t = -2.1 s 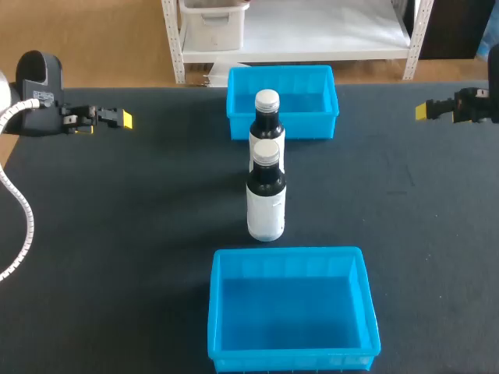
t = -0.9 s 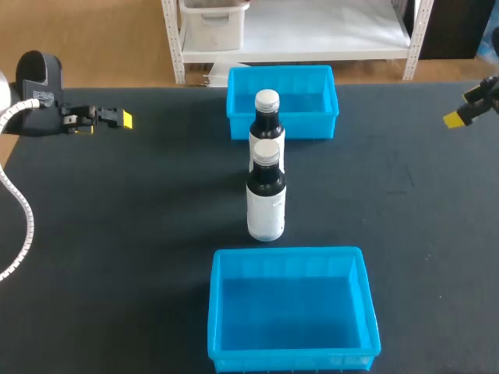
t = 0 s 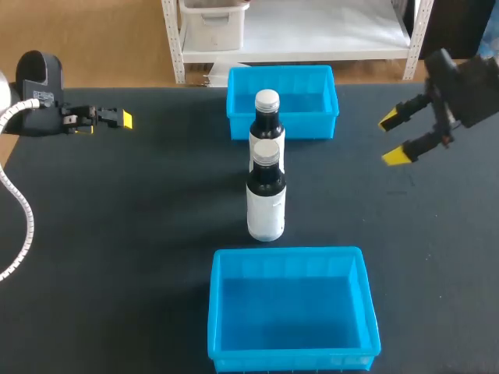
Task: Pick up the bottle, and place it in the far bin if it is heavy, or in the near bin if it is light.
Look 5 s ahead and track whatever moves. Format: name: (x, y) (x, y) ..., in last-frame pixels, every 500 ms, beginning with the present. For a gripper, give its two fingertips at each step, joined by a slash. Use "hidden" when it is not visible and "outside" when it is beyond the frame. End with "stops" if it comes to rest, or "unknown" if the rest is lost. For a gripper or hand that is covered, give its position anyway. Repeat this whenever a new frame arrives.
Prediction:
dark bottle with white label and cap: (266, 194) (266, 194) (266, 194) (266, 194) (266, 194) (266, 195) (275, 190) (295, 178) (338, 158) (375, 139) (383, 138)
robot's right gripper: (387, 159)/(384, 128) (342, 179)/(341, 144) (303, 184)/(300, 150) (279, 188)/(278, 154) (262, 191)/(261, 157) (258, 188)/(258, 163) (257, 181)/(257, 164) (284, 161)/(285, 145) (326, 142)/(330, 127) (371, 117)/(375, 102) (379, 112)/(379, 94)

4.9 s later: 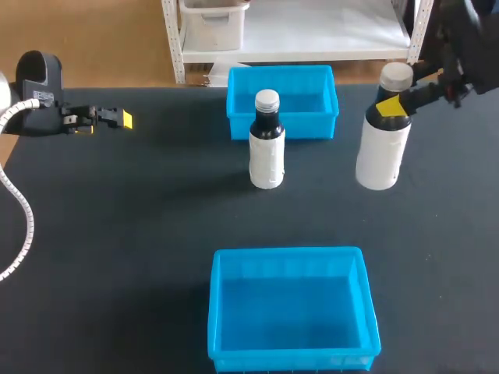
dark bottle with white label and cap: (386, 130) (371, 169) (320, 229) (266, 265) (254, 275) (256, 275) (258, 277) stops
robot's right gripper: (380, 109)/(381, 92) (367, 150)/(361, 128) (318, 212)/(305, 188) (262, 250)/(248, 228) (250, 259)/(235, 241) (251, 260)/(237, 242) (262, 274)/(235, 236) (309, 208)/(294, 175) (330, 149)/(325, 119) (300, 130)/(296, 104) (275, 130)/(272, 106)

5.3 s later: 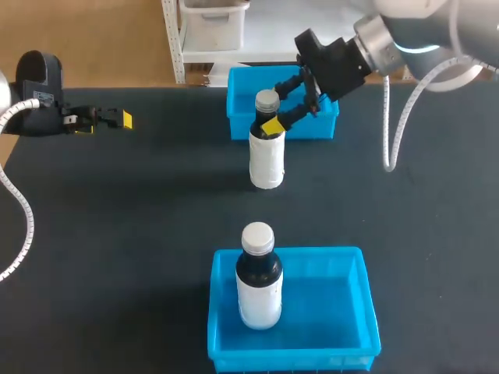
dark bottle with white label and cap: (267, 143) (267, 143) (267, 143) (279, 136) (299, 128) (342, 116) (375, 101) (362, 71) (338, 51) (298, 53) (273, 65)
robot's right gripper: (265, 130)/(264, 106) (260, 131)/(260, 109) (259, 125)/(259, 113) (267, 119)/(267, 107) (290, 108)/(291, 96) (335, 103)/(337, 92) (378, 76)/(383, 65) (370, 46)/(376, 35) (330, 28)/(334, 16) (291, 31)/(293, 19) (259, 49)/(262, 37)

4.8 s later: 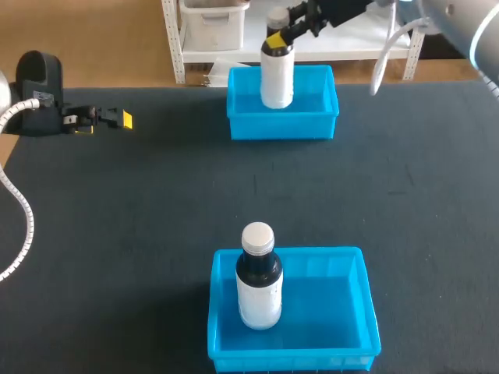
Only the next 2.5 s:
dark bottle with white label and cap: (277, 62) (267, 71) (261, 78) stops
robot's right gripper: (269, 42)/(271, 30) (255, 55)/(258, 43) (251, 61)/(255, 49) (249, 63)/(253, 51) (262, 69)/(273, 45) (317, 68)/(326, 51)

